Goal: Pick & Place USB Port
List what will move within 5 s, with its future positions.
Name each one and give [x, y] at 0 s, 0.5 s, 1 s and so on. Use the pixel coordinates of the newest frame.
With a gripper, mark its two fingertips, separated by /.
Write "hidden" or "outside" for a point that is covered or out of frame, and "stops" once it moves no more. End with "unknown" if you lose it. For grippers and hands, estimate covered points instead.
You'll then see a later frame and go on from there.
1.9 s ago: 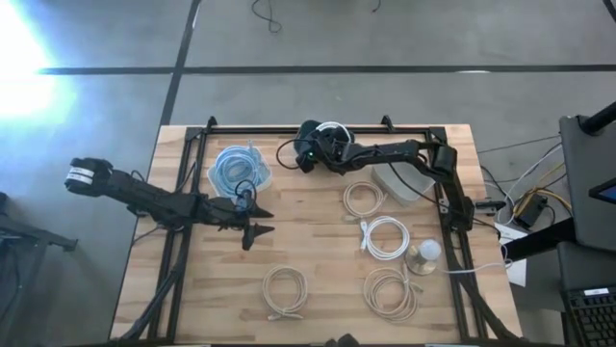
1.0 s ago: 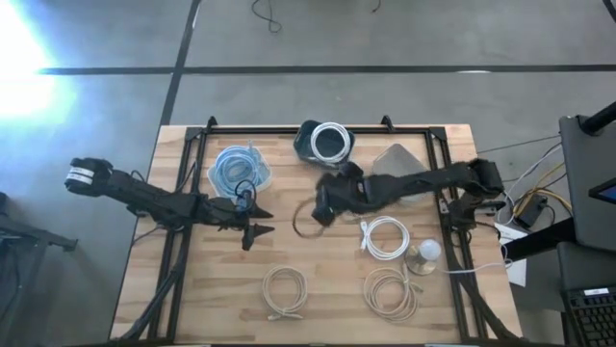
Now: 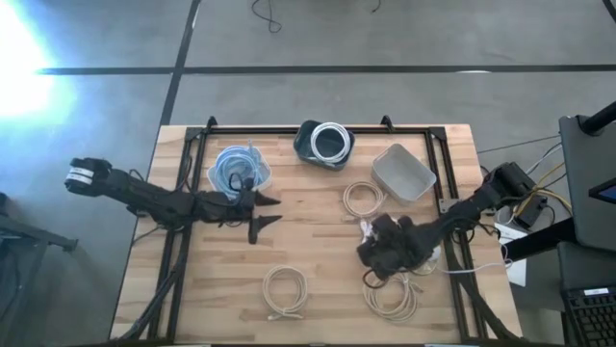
white coiled cable: [385, 238] [385, 238] [385, 238] [385, 238] [384, 242] [382, 242] [376, 240] [367, 230] [350, 187] [333, 145] [327, 138]
robot's right gripper: [368, 238]/[377, 232] [367, 243]/[376, 237] [363, 253]/[370, 248] [362, 257]/[370, 252] [368, 258]/[375, 250] [372, 261]/[380, 254] [369, 261]/[373, 256] [349, 240]/[349, 239] [329, 162]/[330, 161] [317, 145]/[319, 144] [308, 147]/[311, 145]

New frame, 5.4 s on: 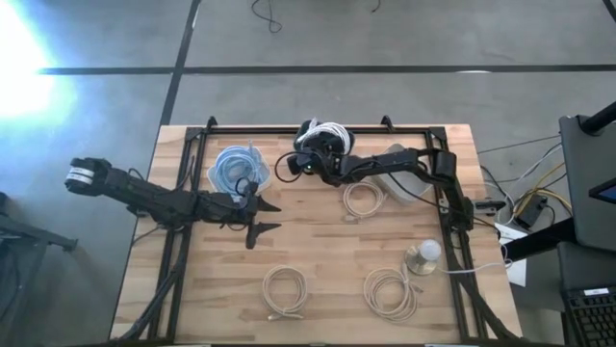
robot's left gripper: [280, 209]/[281, 223] [280, 210]/[280, 223] [280, 210]/[280, 223] [280, 210]/[280, 223] [280, 209]/[281, 223] [280, 209]/[281, 222] [280, 211]/[281, 224] [279, 215]/[279, 228] [292, 246]/[289, 260] [298, 253]/[295, 268] [298, 253]/[295, 268]
robot's right gripper: [304, 145]/[311, 142] [295, 151]/[303, 146] [310, 177]/[316, 170] [335, 221]/[340, 213] [350, 244]/[355, 237] [347, 264]/[350, 256] [348, 268]/[351, 261] [346, 259]/[349, 251] [344, 239]/[347, 231] [348, 222]/[352, 215] [352, 220]/[356, 213]

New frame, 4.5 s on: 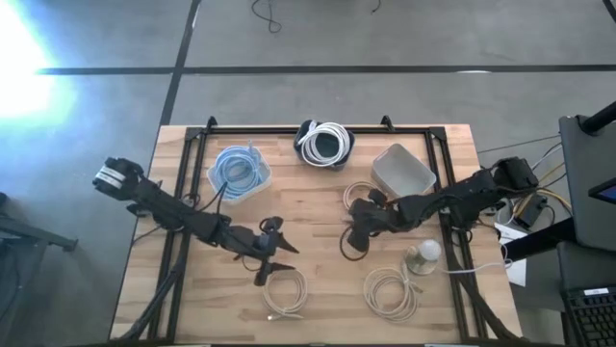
small beige coiled cable: [363, 200] [363, 200] [364, 199] [354, 192] [369, 161] [397, 159] [414, 165] [418, 170] [415, 179] [413, 184] [412, 186]
grey plastic container: [403, 173] [403, 173] [403, 173] [403, 173] [403, 173] [403, 173] [404, 174] [409, 177] [411, 182] stops
robot's right gripper: [348, 222]/[352, 215] [352, 220]/[356, 213] [353, 212]/[353, 211] [343, 207]/[343, 207] [355, 176]/[355, 176] [381, 164]/[381, 164] [394, 166]/[395, 166] [399, 170]/[400, 170] [392, 170]/[400, 169] [363, 180]/[372, 175] [346, 202]/[355, 195]

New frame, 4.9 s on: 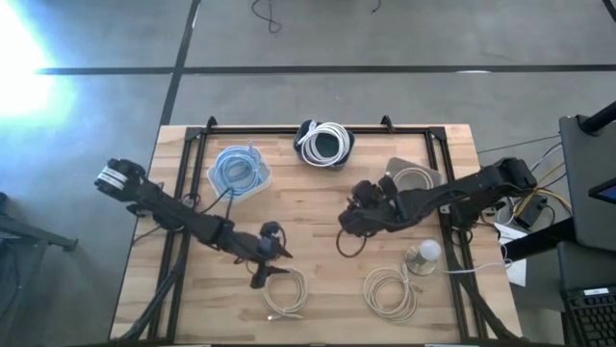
medium beige coiled cable: [285, 292] [285, 290] [285, 287] [287, 276] [291, 260] [292, 260] [293, 259] [293, 259] [305, 244] [326, 221] [375, 188]
robot's left gripper: [293, 257]/[290, 271] [287, 262]/[286, 275] [287, 262]/[287, 269] [297, 254]/[297, 255] [302, 238]/[302, 239] [304, 237]/[304, 238] [305, 237]/[305, 238] [304, 237]/[305, 239] [304, 235]/[305, 244] [293, 221]/[295, 230] [281, 218]/[283, 227]
robot's right gripper: [348, 198]/[357, 191] [334, 219]/[340, 211] [327, 236]/[330, 229] [318, 242]/[321, 235] [309, 248]/[313, 241] [311, 244]/[314, 240] [314, 241]/[314, 241] [313, 241]/[313, 241] [314, 240]/[314, 240] [334, 220]/[334, 220] [390, 176]/[390, 175]

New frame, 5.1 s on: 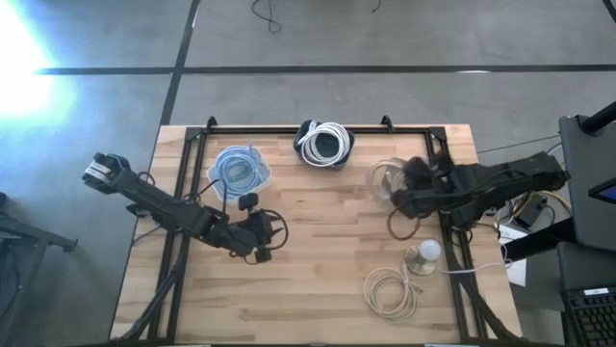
small beige coiled cable: [412, 186] [412, 186] [412, 186] [407, 190] [403, 194] stops
medium beige coiled cable: [389, 180] [410, 172] [410, 177] [404, 180] [397, 183] stops
grey plastic container: [411, 183] [411, 183] [410, 182] [406, 187] [401, 192] stops
robot's right gripper: [404, 172]/[404, 172] [429, 164]/[429, 164] [429, 173]/[430, 173] [418, 180]/[423, 178] [405, 184]/[414, 180] [394, 185]/[404, 179] [405, 198]/[415, 193] [392, 215]/[401, 210] [378, 273]/[382, 263] [387, 283]/[392, 273] [394, 281]/[399, 271]

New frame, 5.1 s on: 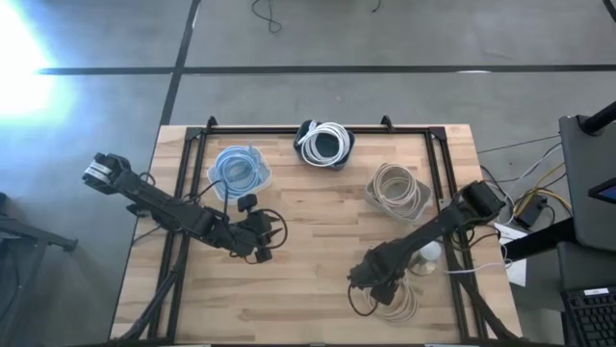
large beige coiled cable: [392, 294] [393, 294] [377, 291] [354, 264] [359, 221] [376, 197] [394, 191] [399, 191] stops
robot's right gripper: [394, 284]/[399, 274] [397, 284]/[402, 275] [384, 282]/[385, 281] [355, 262]/[356, 261] [369, 209]/[370, 208] [384, 181]/[385, 179] [419, 185]/[421, 184] [417, 193]/[419, 192] [413, 194]/[420, 192] [412, 190]/[421, 188] [389, 184]/[397, 178]

